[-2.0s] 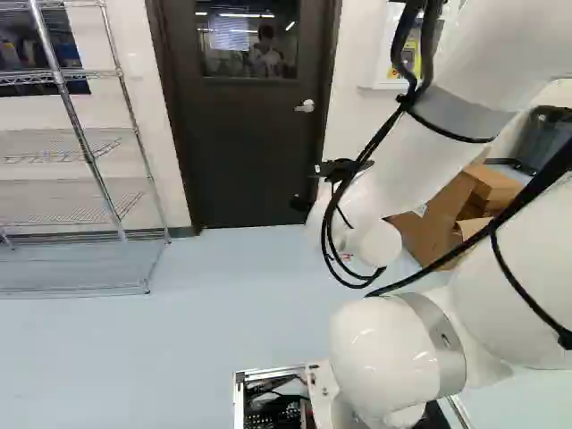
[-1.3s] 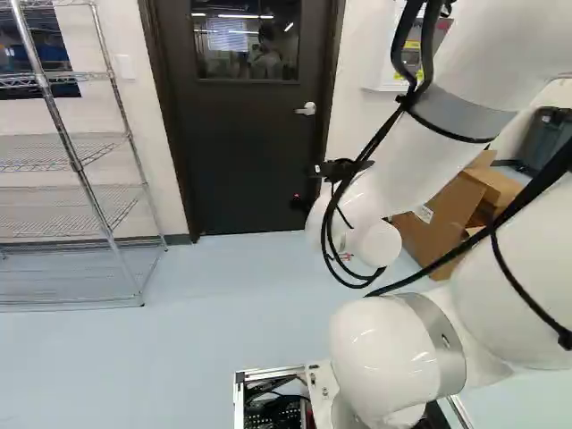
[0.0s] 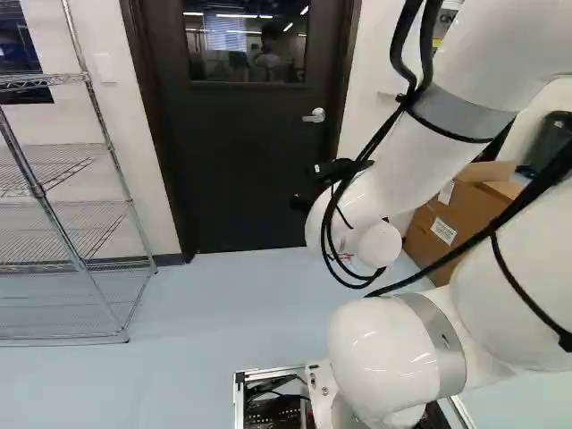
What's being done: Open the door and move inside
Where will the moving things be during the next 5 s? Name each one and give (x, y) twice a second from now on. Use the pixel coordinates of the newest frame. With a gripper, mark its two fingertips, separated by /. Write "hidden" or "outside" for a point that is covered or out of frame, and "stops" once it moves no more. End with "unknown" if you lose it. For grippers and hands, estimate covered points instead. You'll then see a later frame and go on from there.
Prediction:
dark door with window: (248, 116) (248, 119) (247, 123) (247, 127) (246, 131) (245, 136) stops
robot's right gripper: (296, 194)/(335, 193) (296, 194)/(335, 193) (296, 194)/(335, 193) (296, 194)/(335, 193) (296, 194)/(335, 193) (296, 194)/(335, 193) (296, 194)/(335, 193) (296, 188)/(334, 186) (295, 174)/(333, 173) (294, 161)/(333, 160) (294, 148)/(332, 147)

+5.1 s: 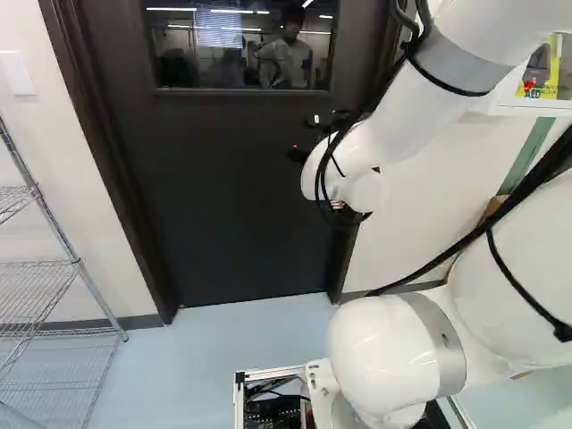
robot's right gripper: (294, 145)/(333, 145) (296, 131)/(334, 132) (295, 125)/(332, 125) (294, 128)/(329, 128) (293, 138)/(327, 138) (292, 147)/(326, 147) (292, 157)/(325, 156) (291, 166)/(324, 165) (299, 166)/(332, 169) (299, 161)/(330, 167) (295, 156)/(325, 163)

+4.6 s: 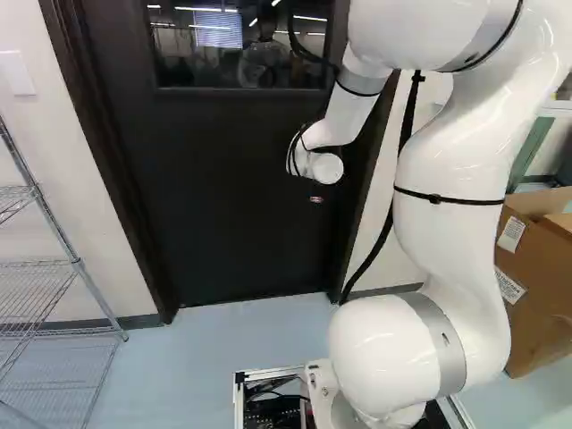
dark door with window: (243, 137) (239, 134) (234, 132) (228, 131) (225, 130) (224, 130) (222, 129) (220, 128) stops
robot's right gripper: (298, 160)/(328, 166) (295, 154)/(324, 161) (290, 149)/(318, 156) (285, 145)/(311, 152) (282, 144)/(308, 151) (261, 147)/(289, 147) (243, 148)/(270, 144) (236, 147)/(263, 143) (236, 148)/(264, 144) (243, 151)/(271, 147) (254, 153)/(283, 150)

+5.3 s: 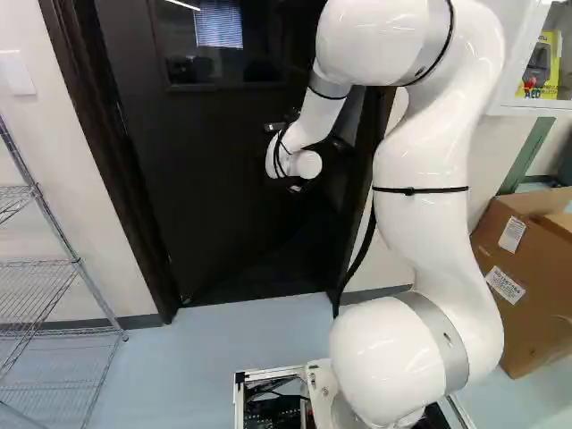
dark door with window: (217, 128) (217, 128) (217, 128) (217, 128) (217, 128) (219, 129) (221, 129) (223, 130) (228, 132) (232, 136) (239, 140)
robot's right gripper: (260, 155)/(289, 152) (270, 158)/(300, 155) (279, 162)/(310, 159) (289, 166)/(321, 164) (291, 170)/(325, 167) stops

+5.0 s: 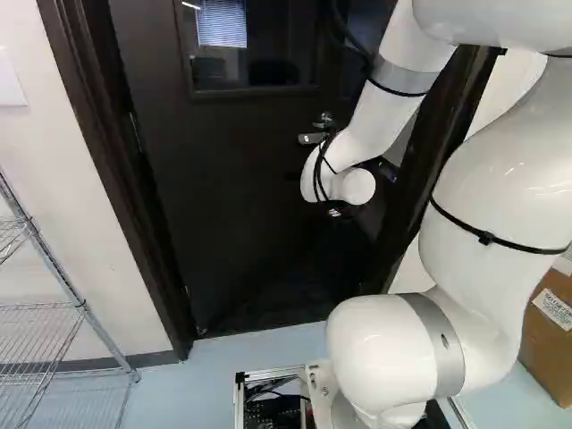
dark door with window: (239, 140) (245, 145) (249, 148) (249, 148) (249, 148) (243, 147) (230, 145) (219, 145) (209, 146) (196, 147) (186, 149)
robot's right gripper: (291, 171)/(324, 167) (291, 171)/(324, 167) (289, 170)/(323, 166) (287, 168)/(320, 165) (285, 163)/(318, 164) (276, 161)/(308, 163) (263, 159)/(295, 160) (251, 157)/(282, 158) (239, 155)/(270, 155) (227, 153)/(258, 153) (212, 153)/(243, 150)

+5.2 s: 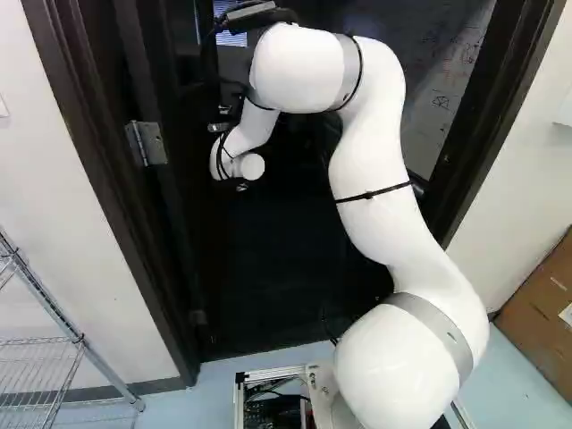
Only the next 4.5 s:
dark door with window: (181, 149) (174, 152) (168, 154) (163, 156) stops
robot's right gripper: (207, 154)/(237, 150) (195, 156)/(225, 149) (186, 158)/(216, 149) (179, 160)/(208, 149) (186, 161)/(215, 149) (198, 161)/(227, 150) (210, 161)/(239, 151) (222, 161)/(251, 152) (235, 161)/(264, 152) (249, 159)/(278, 153)

